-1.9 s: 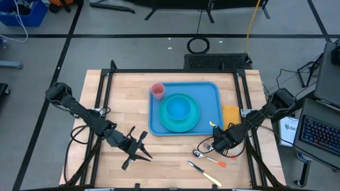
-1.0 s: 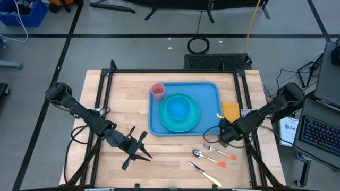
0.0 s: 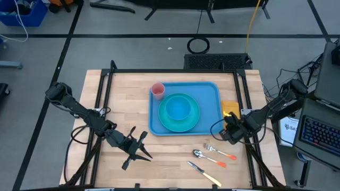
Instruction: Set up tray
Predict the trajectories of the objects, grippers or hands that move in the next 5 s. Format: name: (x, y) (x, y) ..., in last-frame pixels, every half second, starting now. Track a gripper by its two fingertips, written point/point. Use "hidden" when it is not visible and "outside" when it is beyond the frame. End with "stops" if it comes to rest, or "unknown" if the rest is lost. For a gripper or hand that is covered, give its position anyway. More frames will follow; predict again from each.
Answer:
yellow napkin: (231, 117) (231, 117) (228, 112) (225, 107) (216, 98) (207, 89) (202, 99) (205, 105) stops
robot's right gripper: (228, 126)/(228, 126) (225, 120)/(225, 120) (220, 112)/(220, 112) (216, 101)/(216, 101) (213, 90)/(213, 90) (212, 82)/(212, 82) (209, 106)/(209, 106) (205, 120)/(205, 119) (201, 128)/(204, 123) (201, 107)/(205, 103) (205, 103)/(205, 103)

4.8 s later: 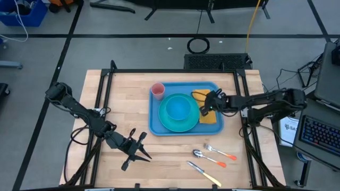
robot's right gripper: (205, 103)/(207, 102) (205, 104)/(205, 104) (209, 103)/(209, 103) (210, 103)/(210, 103) (209, 104)/(209, 104) (206, 101)/(206, 101) (202, 103)/(202, 103) (197, 109)/(197, 109) (196, 121)/(196, 121) (206, 141)/(206, 141) (212, 157)/(212, 157)

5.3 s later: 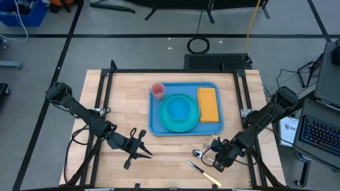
robot's right gripper: (215, 160)/(215, 160) (209, 168)/(209, 168) (207, 173)/(207, 173) (209, 170)/(209, 170) (211, 165)/(211, 165) (216, 157)/(216, 157) (203, 170)/(203, 170) (204, 166)/(204, 166) (205, 165)/(206, 162) (203, 175)/(204, 171) (205, 177)/(206, 173)

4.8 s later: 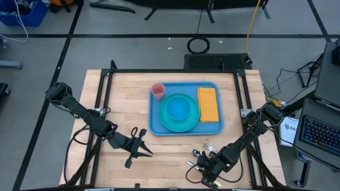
knife with cream handle: (205, 174) (205, 174) (205, 174) (205, 173) (202, 169) (202, 169) (202, 169) (202, 162) (203, 158) stops
robot's right gripper: (204, 177)/(205, 173) (205, 178)/(207, 173) (205, 174)/(206, 171) (205, 170)/(205, 169) (204, 165)/(204, 164) (203, 166)/(203, 165) (203, 165)/(203, 164) (202, 163)/(202, 161) (203, 159)/(203, 159) (204, 159)/(204, 158) (209, 155)/(211, 151)

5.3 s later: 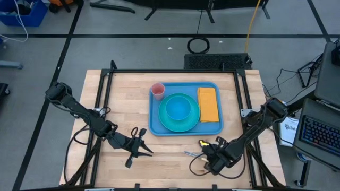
knife with cream handle: (203, 158) (203, 158) (203, 158) (203, 159) (204, 159) (204, 158) (204, 158) (201, 161) (200, 166) stops
robot's right gripper: (209, 155)/(210, 151) (212, 154)/(214, 151) (211, 157)/(212, 154) (211, 157)/(212, 154) (204, 161)/(205, 158) (205, 162)/(206, 158) (206, 163)/(207, 159) (207, 163)/(207, 161) (207, 163)/(207, 162) (204, 164)/(204, 163) (202, 165)/(203, 161)

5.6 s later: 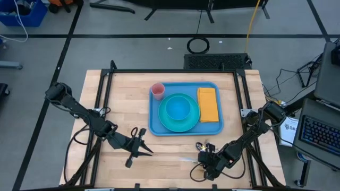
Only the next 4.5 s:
knife with cream handle: (200, 162) (199, 164) (201, 158) (202, 157) (203, 155) (204, 151) (205, 152) (205, 153) (204, 155) (203, 156)
robot's right gripper: (205, 163)/(205, 160) (205, 162)/(205, 161) (202, 158)/(202, 158) (201, 158)/(201, 158) (203, 161)/(203, 160) (205, 160)/(206, 156) (211, 159)/(212, 155) (212, 159)/(213, 156) (212, 161)/(212, 159) (210, 160)/(210, 158)

